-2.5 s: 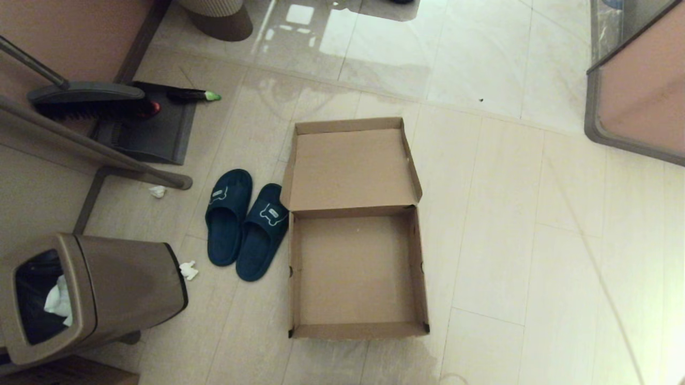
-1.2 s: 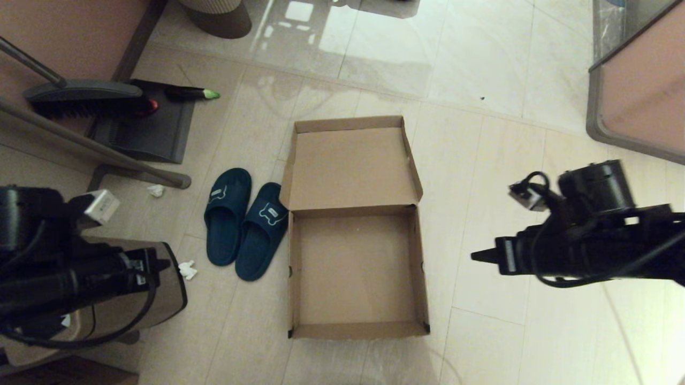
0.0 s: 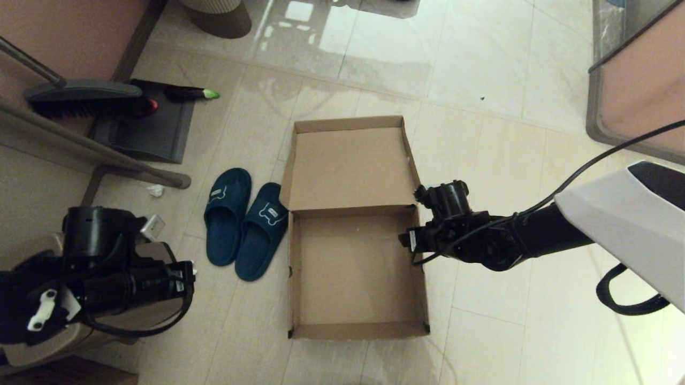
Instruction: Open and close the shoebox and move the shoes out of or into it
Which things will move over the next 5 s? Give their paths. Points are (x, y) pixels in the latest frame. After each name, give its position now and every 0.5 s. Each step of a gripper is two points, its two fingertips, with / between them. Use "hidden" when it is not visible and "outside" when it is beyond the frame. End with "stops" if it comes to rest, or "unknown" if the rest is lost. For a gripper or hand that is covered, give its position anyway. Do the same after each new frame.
brown cardboard shoebox: (356, 231) (361, 230) (377, 227) (395, 221) (401, 220) stops
robot's left gripper: (186, 283)/(187, 283) (185, 288)/(187, 288) (187, 288)/(189, 288) (190, 285)/(192, 285) (199, 272)/(201, 272) (209, 249)/(211, 249) (217, 243)/(218, 243) (228, 243)/(230, 243) (223, 245)/(240, 245) (216, 244)/(246, 243) (217, 237)/(250, 236)
robot's right gripper: (400, 235)/(437, 232) (409, 227)/(430, 225) (439, 224)/(442, 223) (452, 221)/(466, 220) (444, 216)/(474, 215) (450, 199)/(489, 197) (457, 192)/(501, 191) (465, 185)/(513, 184) (466, 190)/(515, 189) (468, 191)/(517, 192) (461, 197)/(510, 199)

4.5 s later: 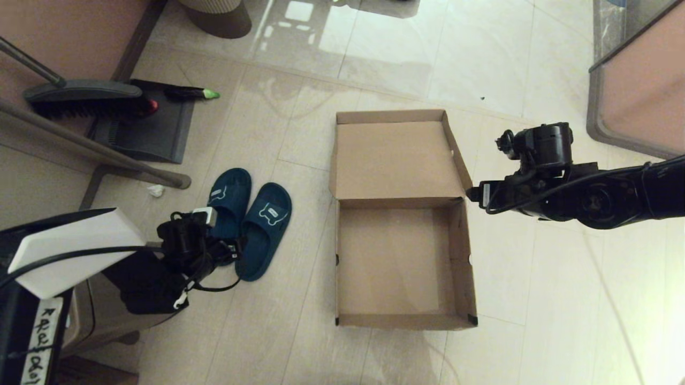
dark blue slipper: (228, 216) (228, 216) (228, 216) (228, 216) (228, 216) (230, 210) (229, 210) (230, 201) (231, 190) (243, 184) (298, 196)
dark blue slipper: (263, 231) (263, 231) (263, 231) (263, 231) (263, 231) (262, 224) (262, 224) (264, 216) (266, 208) (278, 205) (332, 226)
robot's left gripper: (217, 244)/(246, 243) (216, 238)/(250, 236) (222, 231)/(256, 230) (227, 228)/(260, 231) (226, 225)/(259, 227) (229, 221)/(257, 223) (233, 220)/(252, 221) (233, 227)/(235, 228) (224, 217)/(227, 218) (256, 197)/(258, 198) (329, 202)/(331, 203)
robot's right gripper: (468, 191)/(517, 191) (462, 197)/(510, 199) (460, 196)/(508, 199) (460, 198)/(508, 200) (464, 205)/(513, 207) (465, 205)/(515, 207) (465, 204)/(515, 205) (466, 202)/(516, 204) (467, 198)/(518, 200) (469, 195)/(520, 198) (493, 180)/(546, 185)

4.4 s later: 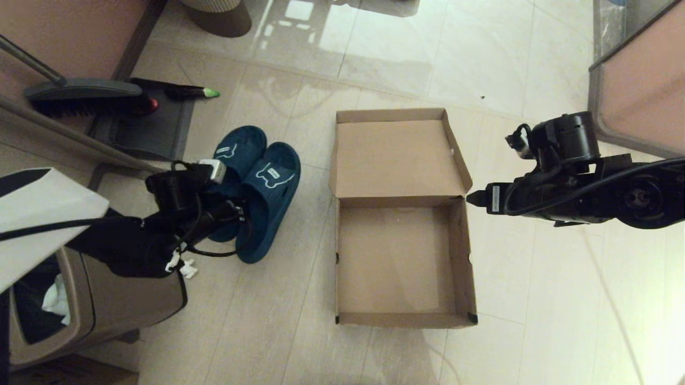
dark blue slipper: (232, 182) (287, 194) (342, 206) (393, 218) (395, 229) (396, 238) stops
dark blue slipper: (268, 201) (321, 222) (375, 243) (425, 263) (421, 269) (409, 274) stops
robot's left gripper: (243, 201)/(245, 202) (316, 197)/(319, 198) (366, 228)/(368, 230) (399, 249)/(401, 251) (402, 257)/(405, 259) (395, 254)/(416, 272) (376, 235)/(406, 257) (302, 207)/(338, 216) (247, 186)/(281, 176) (275, 191)/(293, 184) (300, 200)/(301, 199)
robot's right gripper: (468, 196)/(519, 198) (483, 182)/(536, 186) (541, 166)/(598, 176) (555, 164)/(615, 175) (559, 164)/(620, 176) (561, 163)/(623, 175) (546, 167)/(601, 182) (528, 170)/(552, 181) (516, 171)/(517, 172) (502, 194)/(502, 195) (490, 215)/(491, 216)

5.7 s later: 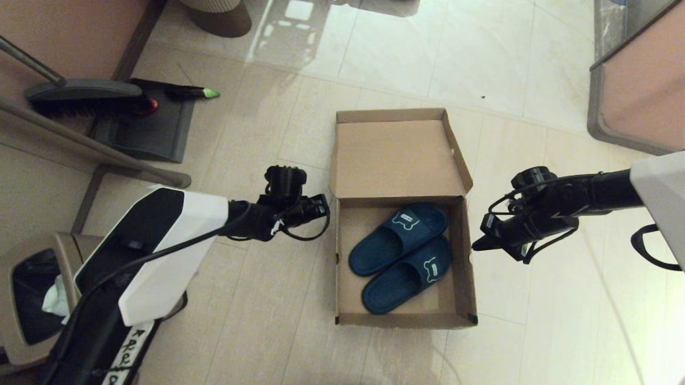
brown cardboard shoebox: (401, 220) (399, 220) (399, 220) (391, 221) (382, 221) (382, 221) (381, 221) (378, 221) (371, 222) (375, 232) (376, 233)
dark blue slipper: (397, 238) (396, 240) (396, 240) (388, 239) (378, 238) (378, 238) (377, 239) (374, 239) (369, 241) (372, 250) (373, 250)
dark blue slipper: (408, 275) (406, 275) (406, 275) (396, 276) (385, 276) (385, 276) (384, 276) (382, 276) (379, 277) (381, 287) (382, 288)
robot's left gripper: (322, 210)/(323, 210) (309, 208)/(310, 208) (301, 206)/(303, 206) (306, 207)/(307, 206) (299, 208)/(300, 207) (279, 203)/(280, 203) (274, 182)/(275, 181) (293, 184)/(293, 183) (309, 189)/(309, 188) (312, 208)/(313, 207) (309, 210)/(309, 209)
robot's right gripper: (474, 244)/(475, 245) (459, 253)/(460, 253) (491, 239)/(492, 240) (473, 249)/(474, 250) (449, 256)/(450, 257) (466, 230)/(467, 231) (451, 202)/(452, 203) (440, 194)/(440, 195) (431, 197)/(431, 198) (433, 208)/(433, 209) (446, 204)/(447, 205)

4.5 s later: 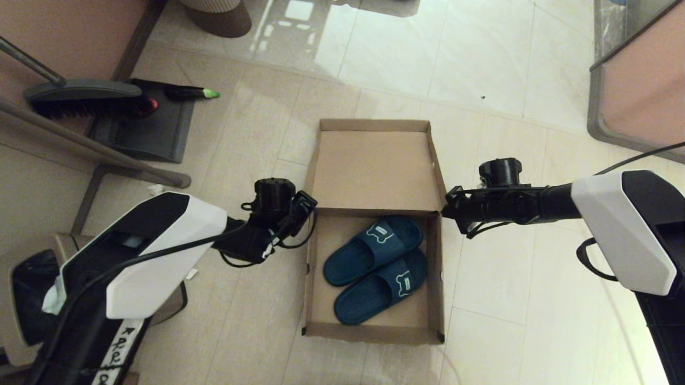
brown cardboard shoebox: (376, 233) (376, 233) (377, 233) (382, 227) (395, 218) (392, 227) (380, 234) (376, 236) (377, 236) (385, 238) (392, 240)
dark blue slipper: (372, 250) (373, 250) (374, 250) (381, 249) (395, 248) (391, 250) (378, 253) (374, 257) (375, 257) (382, 258) (388, 258)
dark blue slipper: (381, 288) (382, 288) (382, 288) (392, 285) (410, 283) (404, 286) (389, 289) (385, 292) (385, 292) (393, 294) (398, 295)
robot's left gripper: (312, 208)/(313, 207) (308, 209)/(309, 208) (307, 210)/(308, 209) (315, 212)/(316, 211) (326, 218)/(327, 217) (319, 210)/(319, 209) (303, 205)/(304, 204) (301, 205)/(301, 204) (307, 207)/(307, 206) (318, 211)/(319, 210) (329, 214)/(330, 213)
robot's right gripper: (433, 208)/(434, 210) (447, 203)/(447, 204) (439, 190)/(440, 191) (436, 181)/(435, 183) (438, 176)/(437, 177) (438, 190)/(438, 191) (436, 206)/(436, 207) (437, 192)/(437, 193) (432, 203)/(433, 203) (434, 199)/(435, 200) (454, 196)/(454, 197)

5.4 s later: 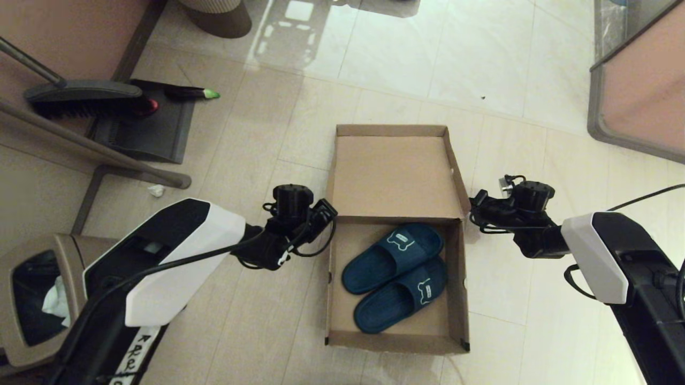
brown cardboard shoebox: (397, 241) (400, 243) (404, 244) (411, 232) (418, 218) (425, 206) (432, 205) (442, 205) (445, 211) (449, 217) (451, 220)
dark blue slipper: (393, 258) (396, 260) (400, 261) (405, 259) (411, 257) (415, 256) stops
dark blue slipper: (401, 295) (404, 297) (408, 298) (415, 297) (422, 295) (428, 293) stops
robot's left gripper: (332, 216)/(333, 215) (335, 218)/(336, 217) (341, 218)/(341, 218) (345, 220)/(345, 219) (348, 220)/(348, 219) (353, 219)/(354, 219) (354, 217)/(355, 216) (356, 216)/(357, 215) (353, 211)/(354, 210) (334, 188)/(335, 188) (331, 172)/(331, 171)
robot's right gripper: (457, 196)/(457, 196) (461, 192)/(462, 193) (462, 191)/(462, 191) (467, 182)/(467, 183) (472, 171)/(471, 172) (484, 167)/(484, 168) (493, 163)/(492, 164) (493, 161)/(492, 162) (505, 151)/(504, 152) (519, 147)/(518, 148) (524, 156)/(523, 158)

